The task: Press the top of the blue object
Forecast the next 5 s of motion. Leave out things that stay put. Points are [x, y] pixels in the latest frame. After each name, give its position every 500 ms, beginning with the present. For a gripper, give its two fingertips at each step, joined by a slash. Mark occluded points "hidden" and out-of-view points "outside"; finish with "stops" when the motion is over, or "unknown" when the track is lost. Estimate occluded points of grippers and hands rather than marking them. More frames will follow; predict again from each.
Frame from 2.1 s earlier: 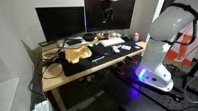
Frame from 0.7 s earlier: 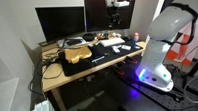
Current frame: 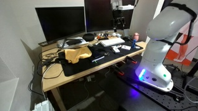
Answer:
gripper: [122, 30]/[116, 32] [125, 31]/[118, 33] [127, 31]/[120, 33] [127, 31]/[121, 33] [127, 31]/[121, 33] [132, 32]/[125, 33] [134, 33]/[130, 34] [133, 34]/[133, 34] [135, 34]/[135, 34] [136, 36]/[136, 36] [136, 37]/[136, 37]

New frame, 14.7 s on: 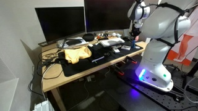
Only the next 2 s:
gripper: [134, 40]/[134, 40] [134, 39]/[134, 39] [135, 38]/[135, 38] [137, 35]/[135, 35] [140, 31]/[134, 32]

